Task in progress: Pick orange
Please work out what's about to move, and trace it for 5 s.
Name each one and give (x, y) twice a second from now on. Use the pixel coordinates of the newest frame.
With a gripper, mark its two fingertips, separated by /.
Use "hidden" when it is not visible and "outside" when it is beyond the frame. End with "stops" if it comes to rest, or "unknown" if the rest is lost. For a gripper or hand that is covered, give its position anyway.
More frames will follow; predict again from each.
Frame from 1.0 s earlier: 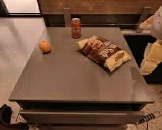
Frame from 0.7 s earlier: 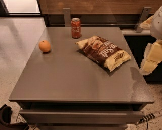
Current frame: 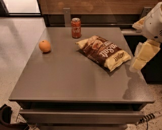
orange: (45, 46) (45, 46) (45, 46) (45, 46) (45, 46) (45, 46) (45, 46) (45, 46) (45, 46) (44, 47) (42, 48)
robot gripper: (133, 70)/(133, 26) (106, 65)/(113, 26) (85, 61)/(96, 26) (79, 61)/(91, 26) (72, 59)/(84, 26) (63, 56)/(74, 27) (56, 57)/(67, 31) (50, 59)/(62, 34) (43, 60)/(55, 36) (41, 58)/(51, 37) (40, 53)/(45, 43)

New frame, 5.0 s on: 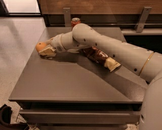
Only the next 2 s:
orange: (42, 48) (41, 48) (40, 48) (40, 46) (39, 40)
robot gripper: (40, 53)/(45, 43) (39, 53)/(44, 43) (38, 53)/(43, 43) (38, 51)/(43, 41) (38, 45)/(43, 34)

